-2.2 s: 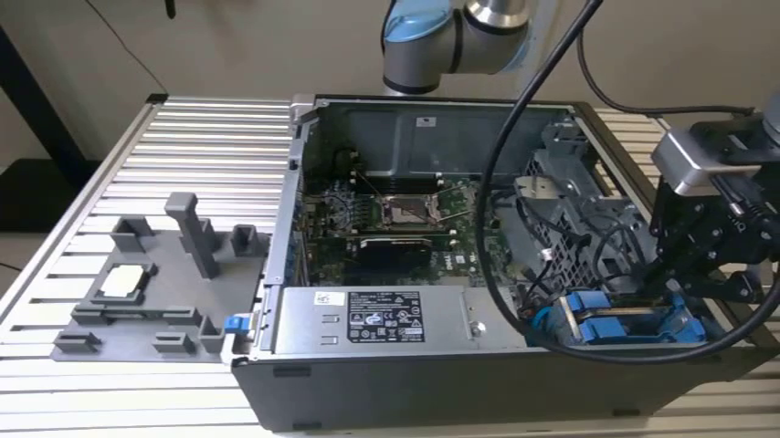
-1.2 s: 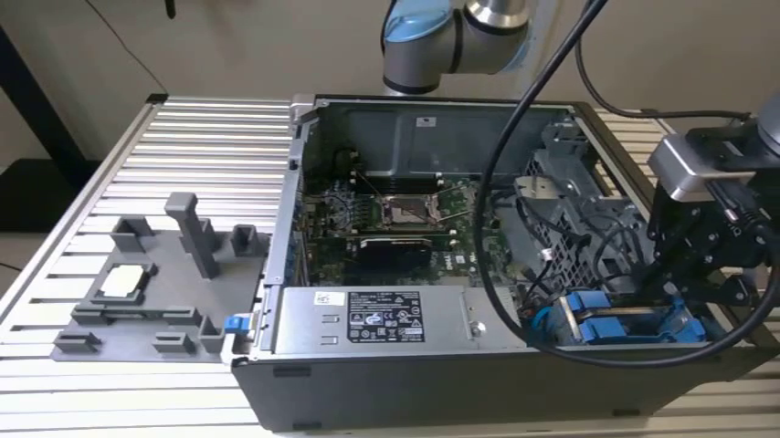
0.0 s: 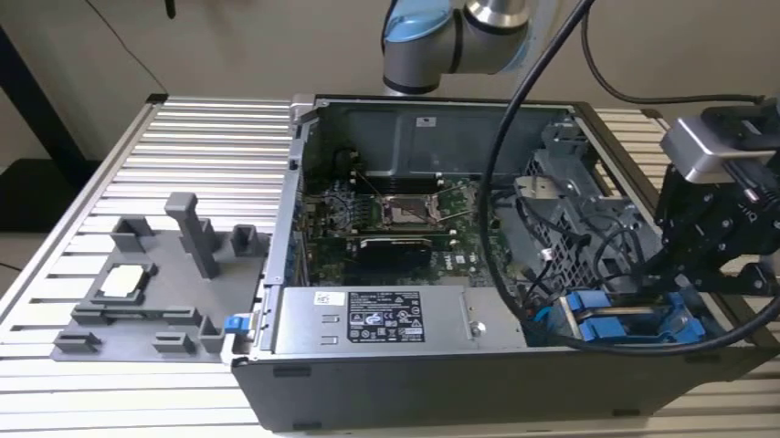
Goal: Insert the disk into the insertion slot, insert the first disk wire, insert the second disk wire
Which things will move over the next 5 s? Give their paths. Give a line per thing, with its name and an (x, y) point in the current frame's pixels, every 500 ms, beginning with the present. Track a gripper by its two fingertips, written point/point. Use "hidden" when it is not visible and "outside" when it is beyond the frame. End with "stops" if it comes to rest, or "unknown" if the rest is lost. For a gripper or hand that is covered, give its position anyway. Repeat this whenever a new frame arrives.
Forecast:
gripper: (654, 270)/(664, 286) (667, 256)/(676, 272) (678, 243)/(689, 259) (678, 242)/(689, 258) (670, 233)/(680, 249) (654, 226)/(663, 240) (632, 226)/(641, 241) (617, 228)/(625, 243) (600, 229)/(608, 243) (585, 228)/(592, 242) (584, 228)/(591, 242)

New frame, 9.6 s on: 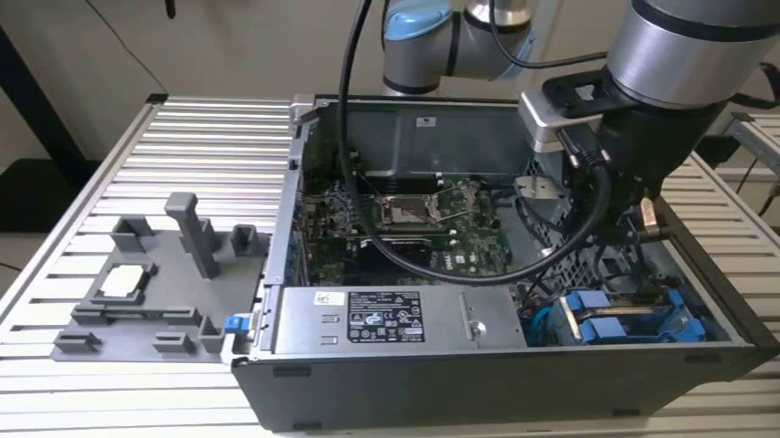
black disk cable: (551, 225) (553, 222) (554, 221) (555, 220) (562, 221) (570, 223) (581, 231) (587, 237) (593, 242) stops
gripper: (573, 229)/(581, 243) (573, 230)/(581, 244) (575, 234)/(579, 240) (577, 235)/(579, 240) (584, 236)/(587, 242) (594, 241)/(597, 247) (603, 249)/(606, 255) (611, 258)/(615, 264) (621, 267)/(624, 273) (627, 274)/(630, 280) (628, 278)/(632, 284)

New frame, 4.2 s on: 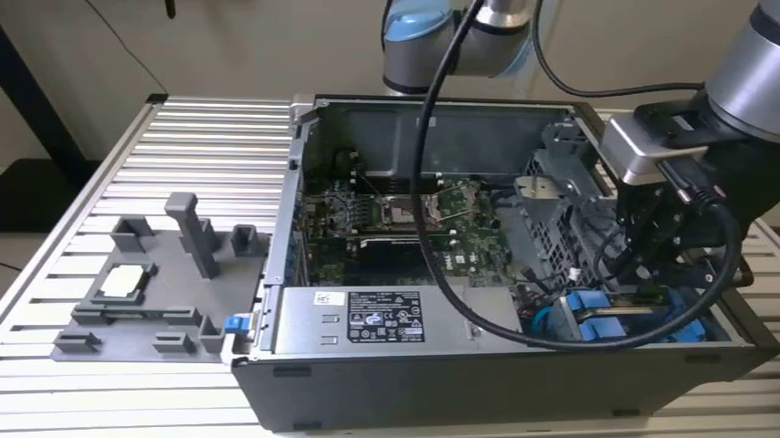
gripper: (624, 271)/(628, 277) (627, 276)/(631, 282) (628, 279)/(632, 285) (628, 279)/(632, 285) (629, 281)/(633, 287) (629, 284)/(633, 290) (627, 284)/(631, 290) (627, 283)/(631, 289) (627, 285)/(631, 290) (626, 287)/(630, 293) (625, 280)/(633, 293)

